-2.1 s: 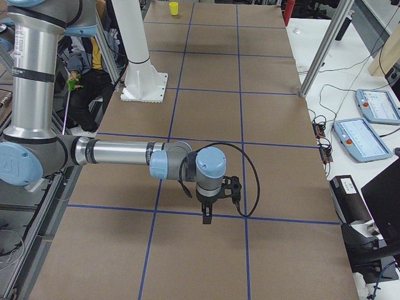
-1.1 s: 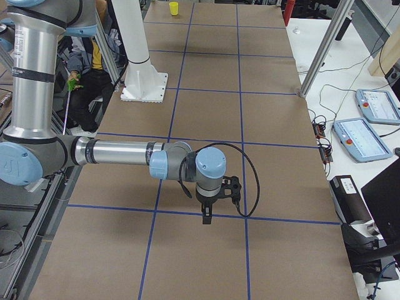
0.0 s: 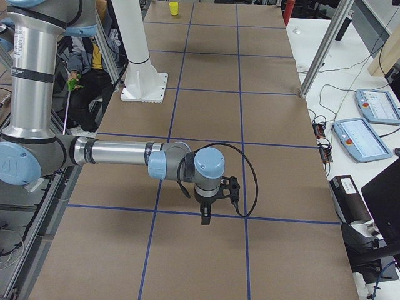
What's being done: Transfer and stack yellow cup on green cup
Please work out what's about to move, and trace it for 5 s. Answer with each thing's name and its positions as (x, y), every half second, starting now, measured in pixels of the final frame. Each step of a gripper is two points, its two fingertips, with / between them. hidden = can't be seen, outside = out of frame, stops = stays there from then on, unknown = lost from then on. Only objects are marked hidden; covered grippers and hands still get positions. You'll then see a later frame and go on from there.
robot's left gripper: outside outside outside outside outside outside outside (179, 2)/(188, 0) (174, 9)/(181, 6) (173, 14)/(179, 10) (172, 16)/(178, 13)
robot's right gripper: (204, 197)/(204, 220) (202, 199)/(202, 222) (206, 198)/(209, 221) (210, 191)/(209, 213) (209, 191)/(208, 214) (209, 190)/(209, 213) (210, 189)/(210, 211) stops

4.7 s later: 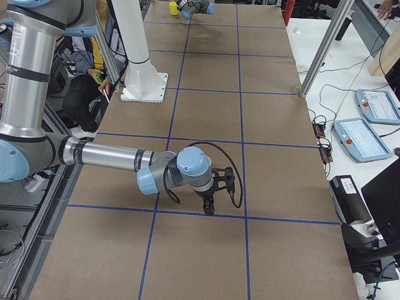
robot's left gripper: (173, 15)/(179, 11) (172, 16)/(178, 13) (171, 16)/(177, 13) (169, 17)/(174, 14) (167, 17)/(172, 14) (166, 17)/(170, 13) (165, 17)/(169, 13) (165, 15)/(168, 13) (164, 9)/(168, 7) (167, 1)/outside outside

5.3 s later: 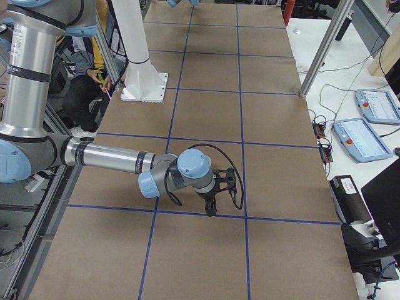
yellow cup: hidden hidden hidden hidden hidden hidden hidden (230, 16) (223, 29) (219, 36) hidden
robot's left gripper: outside outside outside outside/(219, 1) (225, 1)/(226, 6) (232, 7)/(227, 10) (234, 13)/(226, 15) (230, 25)/(221, 25) (223, 39)/(213, 38) (224, 45)/(214, 45) (227, 49)/(217, 50)
robot's right gripper: (214, 187)/(215, 209) (215, 187)/(216, 209) (216, 186)/(217, 208) (218, 184)/(219, 206) (222, 181)/(223, 203) (228, 170)/(231, 191) (238, 144)/(242, 165) (247, 98)/(250, 116) (244, 62)/(245, 79) (233, 43)/(233, 59) (223, 41)/(222, 56)

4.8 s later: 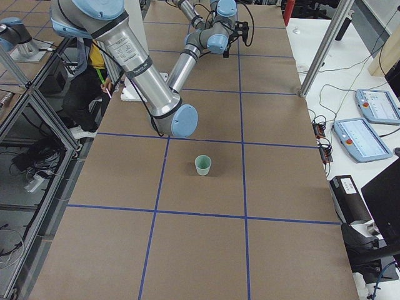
yellow cup: hidden hidden hidden (219, 47) (216, 48) (213, 49) (213, 49) (212, 48) (214, 50) (221, 56) (228, 63)
robot's left gripper: (227, 49)/(217, 49) (226, 50)/(216, 51) (223, 51)/(213, 53) (219, 53)/(209, 54) (217, 53)/(206, 54) (216, 53)/(206, 54) (216, 53)/(206, 54) (216, 53)/(205, 54) (214, 53)/(201, 54) stops
robot's right gripper: (226, 42)/(225, 57) (218, 41)/(218, 55) (215, 41)/(216, 55) (216, 40)/(217, 54) (218, 44)/(218, 56) (216, 46)/(216, 57) (213, 47)/(214, 58) (213, 51)/(213, 52) (212, 51)/(212, 52) (215, 56)/(216, 57) (230, 67)/(230, 68)

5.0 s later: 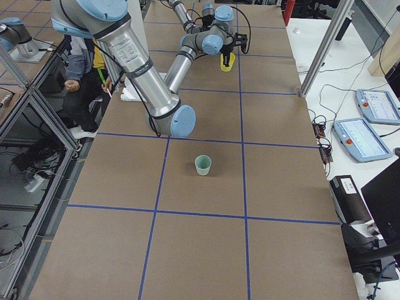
yellow cup: (227, 62) (234, 77) (241, 93) (239, 109) (226, 125) (213, 141) (209, 147) (206, 152) (203, 157) stops
robot's left gripper: (215, 54)/(201, 55) (227, 51)/(214, 52) (240, 37)/(230, 42) (233, 22)/(227, 28) (224, 6)/(220, 13) outside/(217, 7) stops
robot's right gripper: (229, 67)/(229, 67) (245, 77)/(245, 78) (248, 96)/(248, 96) (242, 113)/(242, 114) (234, 130)/(234, 131) (214, 145)/(214, 146) (212, 156)/(212, 157) (206, 157)/(206, 158) (202, 161)/(202, 162) (204, 161)/(204, 162) (205, 160)/(205, 161)

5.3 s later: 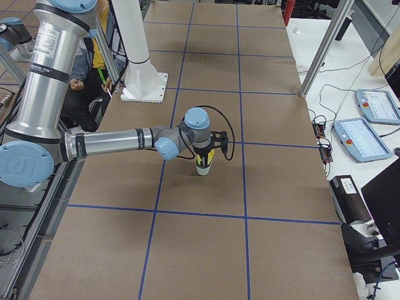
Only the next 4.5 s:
robot's left gripper: (218, 1)/(215, 7) (217, 1)/(215, 7) (216, 1)/(213, 7) outside outside outside stops
robot's right gripper: (206, 161)/(206, 162) (208, 153)/(209, 165) (214, 160)/(217, 178) (212, 179)/(216, 200) (202, 193)/(203, 215) (201, 196)/(202, 218) stops

